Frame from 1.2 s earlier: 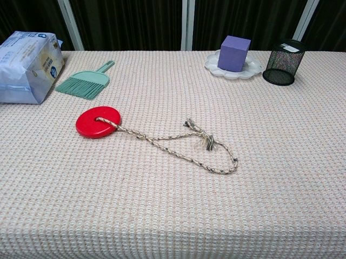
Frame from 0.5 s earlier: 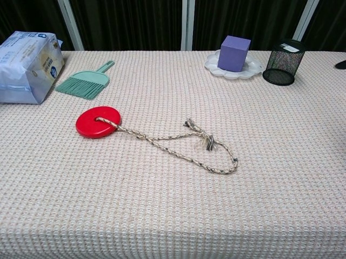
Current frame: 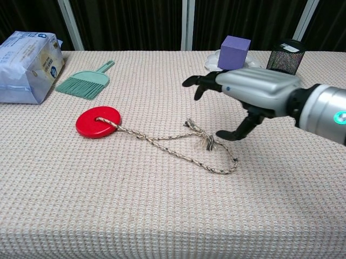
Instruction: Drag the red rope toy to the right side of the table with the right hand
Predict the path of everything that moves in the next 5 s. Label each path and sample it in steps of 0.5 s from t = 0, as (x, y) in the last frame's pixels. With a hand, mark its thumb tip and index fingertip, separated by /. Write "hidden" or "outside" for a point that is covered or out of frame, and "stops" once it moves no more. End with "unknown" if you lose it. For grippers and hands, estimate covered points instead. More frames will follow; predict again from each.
red disc toy with rope: (98, 122) (98, 122) (98, 122) (98, 122) (98, 122) (98, 122) (99, 122) (101, 123) (109, 125) (128, 128) (164, 127)
right robot hand: (217, 133)/(183, 84) (172, 144)/(145, 100) (155, 150)/(131, 110) (153, 148)/(133, 118) (152, 144)/(136, 125) (151, 149)/(136, 132) (155, 146)/(140, 134) (163, 137)/(152, 134) (183, 115)/(179, 125) (224, 86)/(221, 99) (286, 68)/(280, 80)

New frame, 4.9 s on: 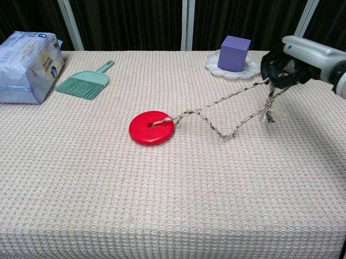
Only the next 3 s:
red disc toy with rope: (152, 128) (212, 123) (258, 120) (294, 117) (304, 117) stops
right robot hand: (272, 71)/(267, 83) (343, 58)/(336, 70) outside outside outside (326, 39)/(319, 47) (316, 96)/(290, 41)

